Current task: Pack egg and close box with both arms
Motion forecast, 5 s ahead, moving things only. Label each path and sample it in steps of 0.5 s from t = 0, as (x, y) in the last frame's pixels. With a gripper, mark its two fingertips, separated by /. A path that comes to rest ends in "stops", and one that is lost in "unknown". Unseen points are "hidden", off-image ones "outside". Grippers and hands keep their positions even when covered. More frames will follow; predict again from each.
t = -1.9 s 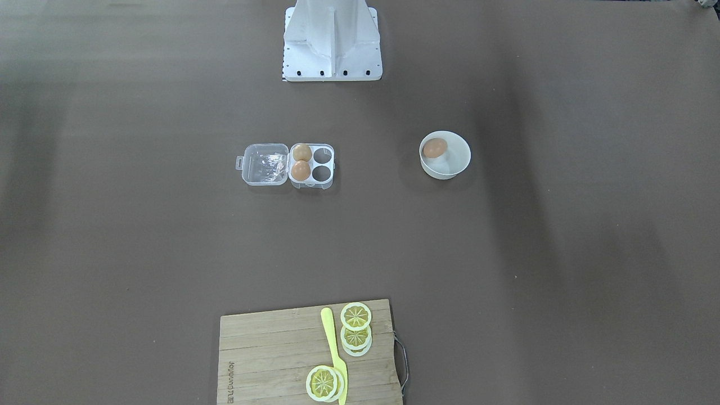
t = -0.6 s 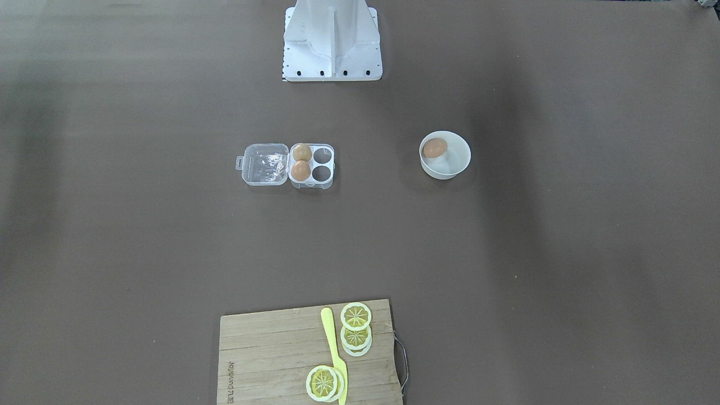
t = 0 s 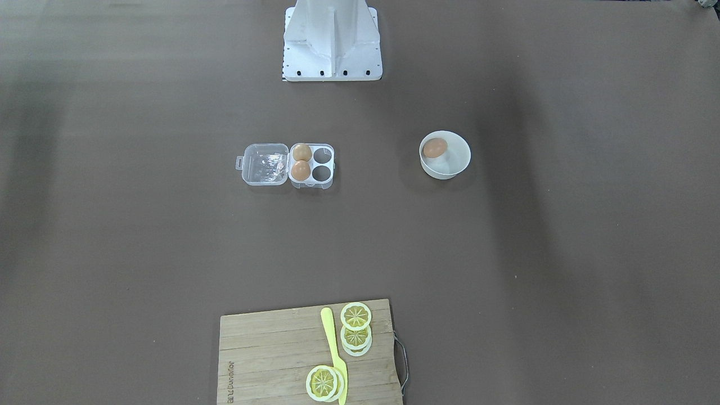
robot's left gripper: outside outside outside (691, 154)/(652, 137) (604, 148)/(567, 132) (539, 151)/(503, 133) (485, 151)/(450, 133) (461, 157)/(432, 143) (455, 162)/(429, 149) (446, 159)/(422, 147) (444, 159)/(421, 148)
robot's right gripper: outside outside (1, 167)/outside (87, 161)/(42, 169) (146, 150)/(104, 155) (206, 140)/(167, 145) (232, 133)/(198, 140) (236, 140)/(210, 148) (231, 142)/(205, 150) stops

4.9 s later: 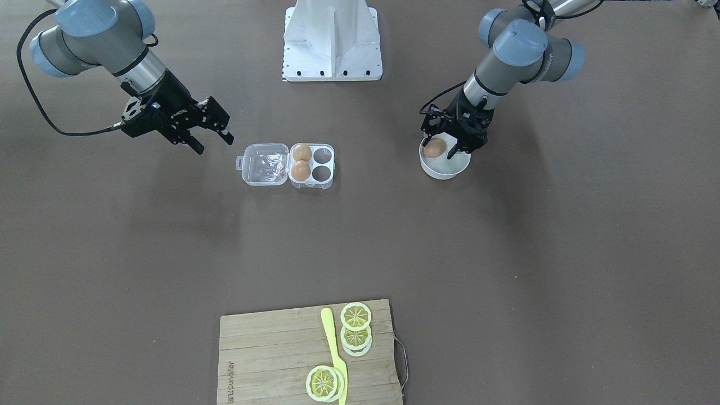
brown egg: (434, 147) (438, 149) (442, 150) (445, 152) (441, 147) (437, 142) (416, 145) (390, 150) (365, 145) (340, 139) (332, 141)
robot's left gripper: (444, 159)/(421, 147) (447, 162)/(424, 150) (448, 164)/(426, 153) (446, 164)/(427, 155) (443, 162)/(427, 155) (439, 158)/(423, 149) (425, 154)/(409, 144) (393, 166)/(376, 156) (363, 165)/(348, 152) (339, 155)/(325, 142) (320, 150)/(305, 136)

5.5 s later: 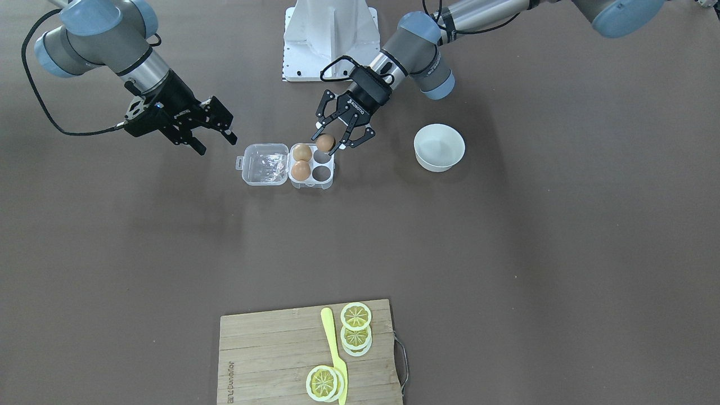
robot's left gripper: (324, 159)/(309, 146) (326, 167)/(311, 154) (324, 168)/(309, 156) (322, 164)/(307, 152) (320, 163)/(305, 151) (319, 161)/(302, 147) (325, 161)/(297, 137) (325, 162)/(301, 141) (328, 168)/(328, 168) (356, 162)/(356, 162) (357, 166)/(357, 166)

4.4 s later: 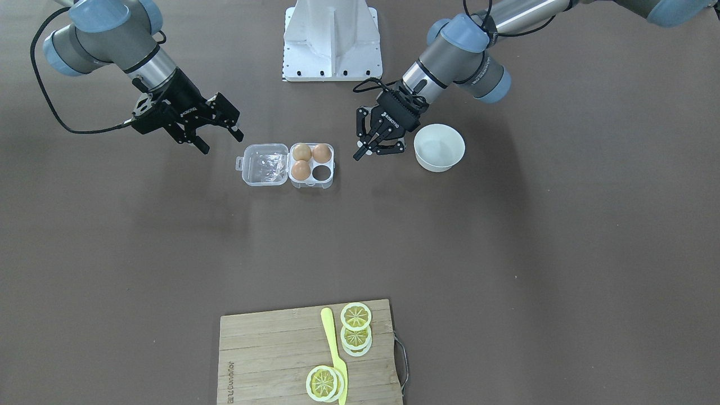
robot's left gripper: (350, 163)/(350, 163) (360, 166)/(360, 166) (344, 167)/(344, 167) (334, 169)/(334, 169) stops
robot's right gripper: (240, 140)/(210, 151) (244, 138)/(214, 149) (248, 134)/(220, 146) (253, 130)/(228, 143) (250, 138)/(230, 147) (245, 147)/(228, 154) (242, 154)/(229, 158) (241, 157)/(233, 160) stops

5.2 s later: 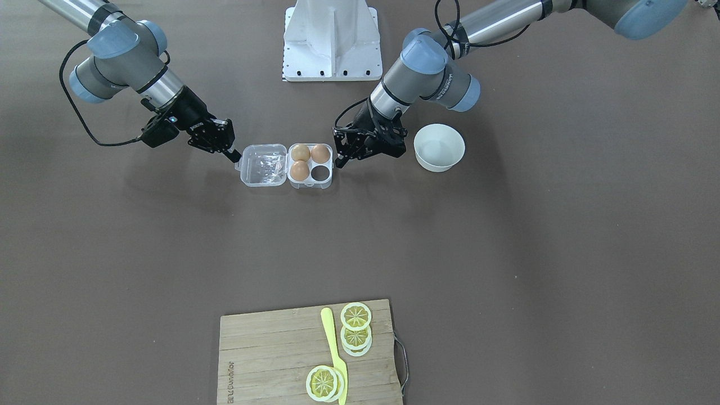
robot's right gripper: (239, 159)/(238, 159) (240, 157)/(239, 157) (242, 151)/(241, 151) (244, 144)/(244, 144) (247, 140)/(246, 140) (252, 133)/(251, 133) (254, 131)/(254, 131) (256, 130)/(255, 131) (263, 130)/(262, 130) (271, 129)/(269, 130) (287, 125)/(274, 131)

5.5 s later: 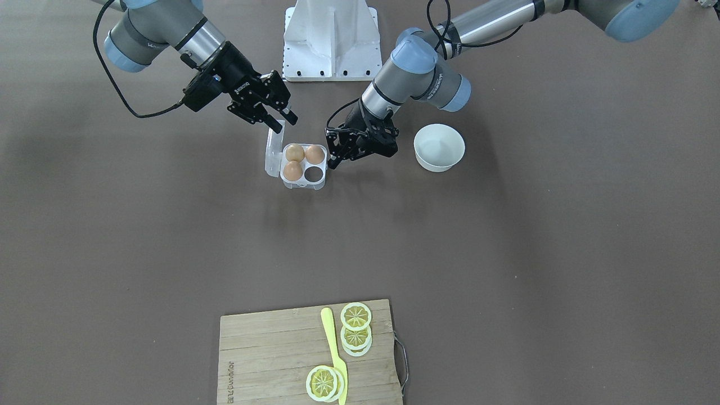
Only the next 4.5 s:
clear plastic egg box: (296, 161) (295, 160) (287, 162) (279, 165) stops
robot's left gripper: (327, 171)/(327, 171) (324, 168)/(324, 168) (326, 164)/(326, 164) (339, 165)/(339, 165) (363, 166)/(363, 166) (360, 170)/(360, 170) (354, 170)/(354, 170) (366, 169)/(350, 164) (417, 156)/(379, 148) (512, 153)/(466, 151)
robot's right gripper: (294, 123)/(279, 131) (300, 121)/(285, 129) (303, 119)/(289, 127) (313, 113)/(299, 122) (315, 111)/(300, 120) (287, 124)/(273, 132) (246, 131)/(233, 140) (189, 146)/(174, 156) (112, 165)/(82, 178) (9, 176)/outside

